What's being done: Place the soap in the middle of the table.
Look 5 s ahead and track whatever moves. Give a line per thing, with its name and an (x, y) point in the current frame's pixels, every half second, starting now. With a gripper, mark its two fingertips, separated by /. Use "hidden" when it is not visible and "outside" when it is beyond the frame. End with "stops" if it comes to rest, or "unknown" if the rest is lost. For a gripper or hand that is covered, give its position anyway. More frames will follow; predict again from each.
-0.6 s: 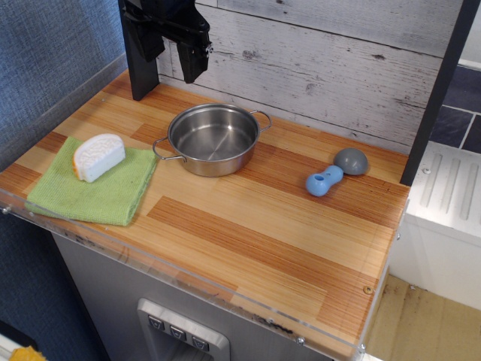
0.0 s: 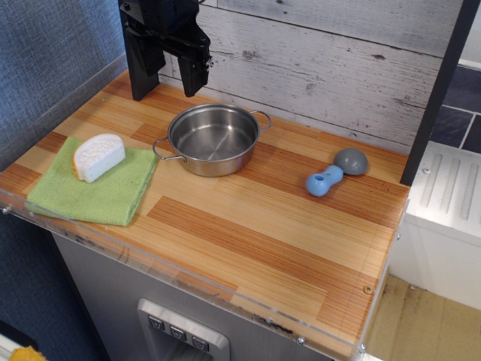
white and orange soap: (98, 157) (98, 157) (98, 157) (98, 157) (91, 153) (99, 138) (118, 116) (162, 114) (210, 140) (235, 184) (231, 203)
black robot gripper: (152, 73)/(192, 94) (124, 95)/(162, 118) (96, 117)/(132, 141) (81, 138)/(114, 163) (74, 151)/(103, 171) (86, 139)/(112, 155) (104, 117)/(132, 132) (147, 115)/(176, 131) (196, 143)/(222, 159) (221, 190)/(242, 205) (212, 206)/(236, 226)

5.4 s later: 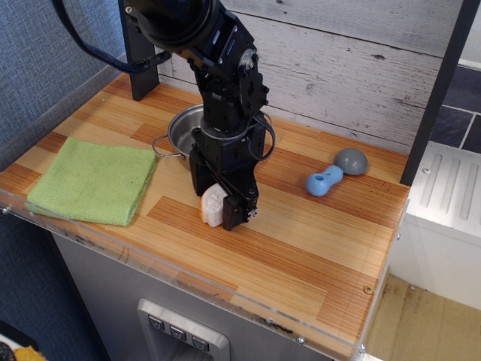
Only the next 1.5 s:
black robot gripper: (203, 195)/(232, 228) (203, 177)/(234, 212) (206, 115)/(241, 150) (203, 110)/(240, 145)

